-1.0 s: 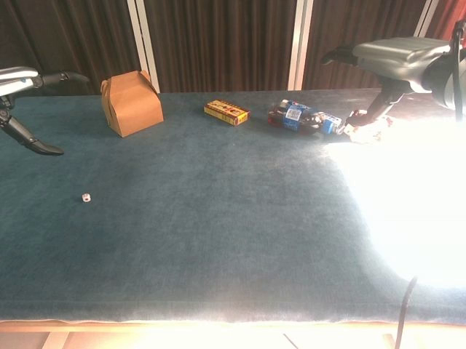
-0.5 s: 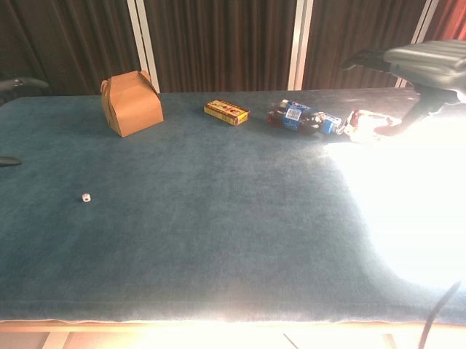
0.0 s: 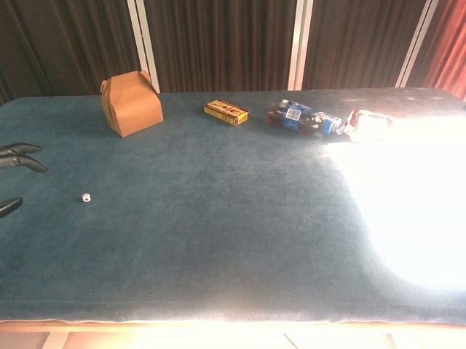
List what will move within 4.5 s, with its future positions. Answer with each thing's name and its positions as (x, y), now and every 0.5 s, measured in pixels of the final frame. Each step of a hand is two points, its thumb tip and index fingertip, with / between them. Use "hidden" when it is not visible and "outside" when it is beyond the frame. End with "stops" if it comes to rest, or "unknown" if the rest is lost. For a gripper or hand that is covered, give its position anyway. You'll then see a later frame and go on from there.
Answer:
left robot hand: (22, 199)/(47, 171) (55, 191)/(74, 182) (66, 196)/(80, 188) (72, 204)/(86, 194) (74, 209)/(88, 196) (75, 210)/(87, 196) (73, 209)/(85, 195) (68, 211)/(83, 196) (65, 217)/(83, 195) (52, 213)/(76, 176)

